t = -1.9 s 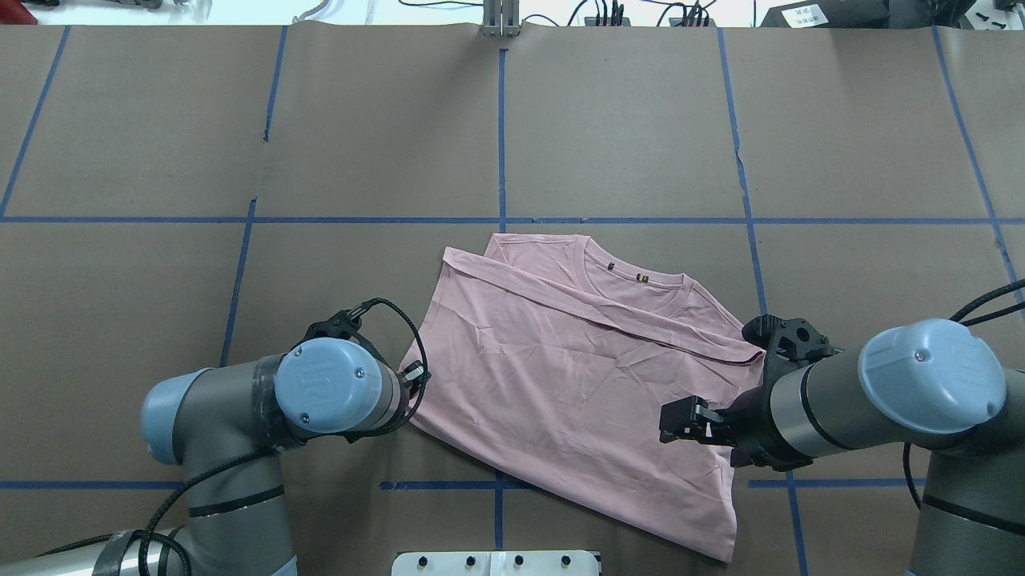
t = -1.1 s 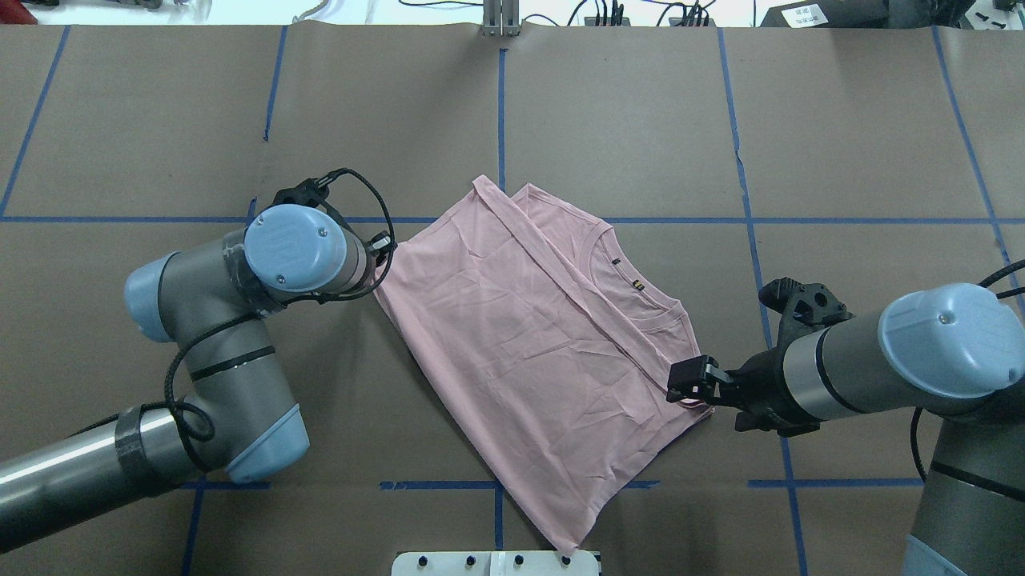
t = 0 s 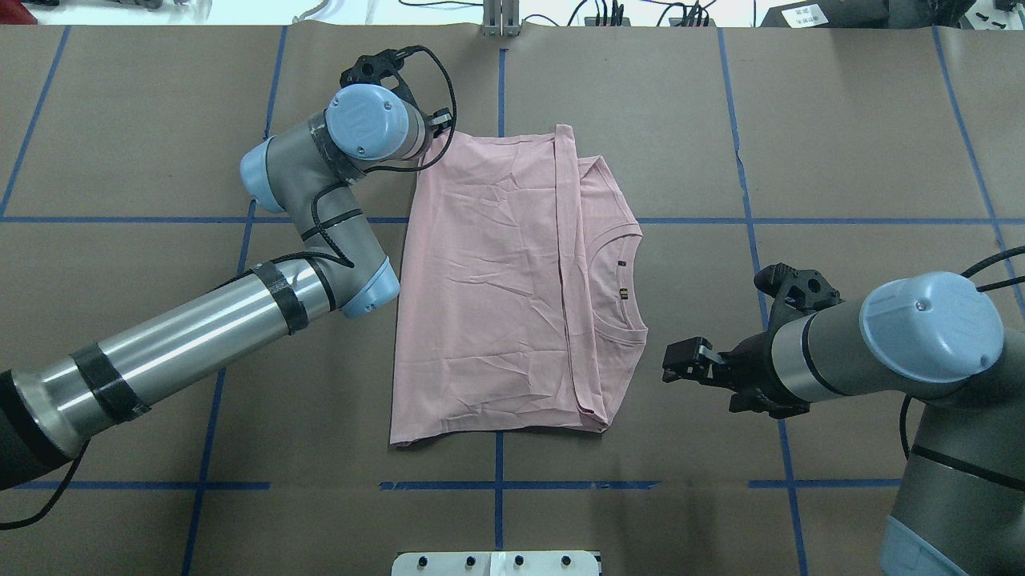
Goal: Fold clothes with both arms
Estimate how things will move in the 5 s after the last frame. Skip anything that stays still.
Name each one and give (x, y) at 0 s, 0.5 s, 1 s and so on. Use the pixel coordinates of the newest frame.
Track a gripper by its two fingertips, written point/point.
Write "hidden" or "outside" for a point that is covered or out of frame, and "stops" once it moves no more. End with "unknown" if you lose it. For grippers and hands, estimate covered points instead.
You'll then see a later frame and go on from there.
robot's left gripper: (425, 138)/(425, 138) (418, 135)/(418, 134) (398, 136)/(423, 126) (378, 178)/(429, 155) (375, 307)/(425, 272) (372, 408)/(422, 368) (372, 423)/(422, 384) (370, 437)/(421, 398) (370, 439)/(418, 402) (387, 431)/(405, 418) (396, 431)/(402, 427)

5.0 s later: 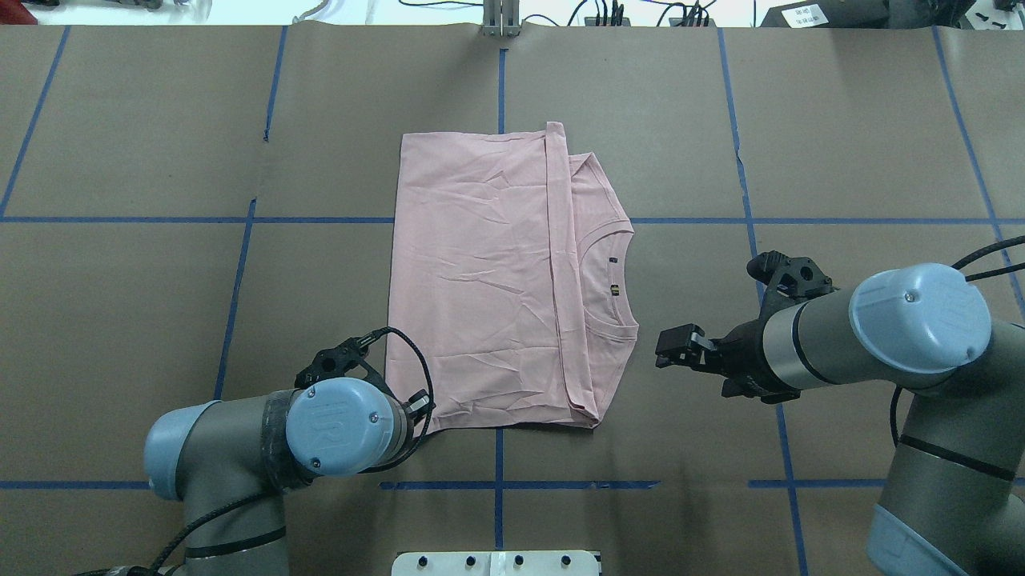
pink T-shirt: (503, 282) (503, 282) (503, 282) (503, 282) (503, 282) (503, 282) (503, 282) (503, 283) (503, 285) (500, 293) (492, 312)
robot's right gripper: (660, 361)/(720, 387) (659, 360)/(719, 386) (611, 372)/(668, 400) (577, 384)/(631, 420) (567, 384)/(617, 420) (568, 389)/(617, 425) (572, 393)/(617, 426) (578, 400)/(607, 421) (582, 402)/(599, 414) (588, 402)/(591, 404) (585, 402)/(588, 404)

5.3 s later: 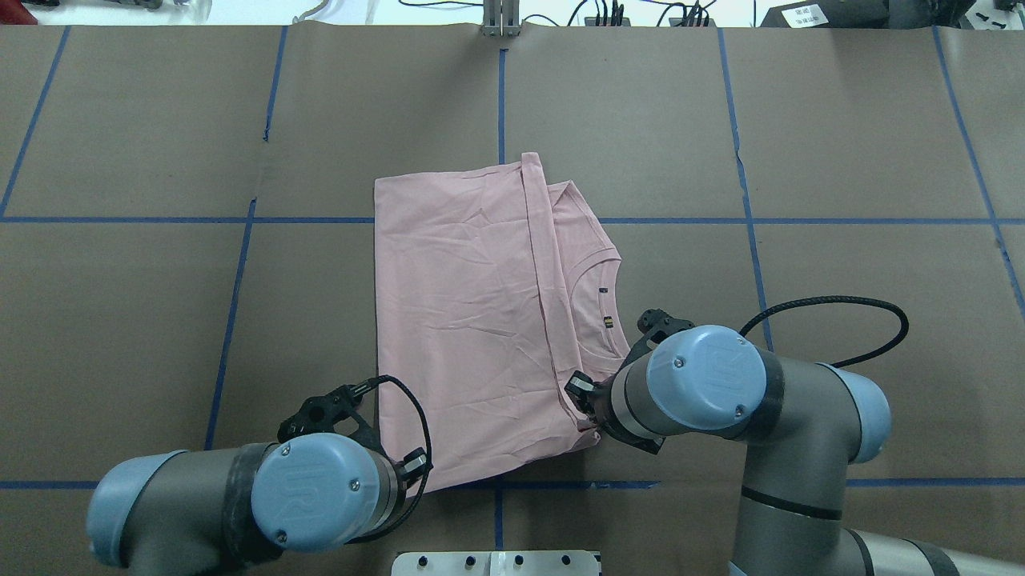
pink T-shirt: (489, 322) (486, 318) (484, 314) (489, 299) (491, 277) (489, 245) stops
robot's left gripper: (392, 484)/(394, 483) (386, 513)/(388, 512) (374, 405)/(376, 404) (385, 338)/(387, 337) (383, 268)/(384, 267) (348, 190)/(368, 177) (320, 180)/(368, 150) (267, 164)/(321, 140) (123, 141)/(183, 134) outside/(6, 155) outside
robot's right gripper: (590, 416)/(593, 419) (590, 445)/(594, 447) (577, 370)/(580, 372) (561, 291)/(564, 293) (552, 234)/(554, 236) (535, 150)/(547, 159) (543, 99)/(581, 128) (621, 60)/(671, 86) (822, 82)/(882, 87) outside outside

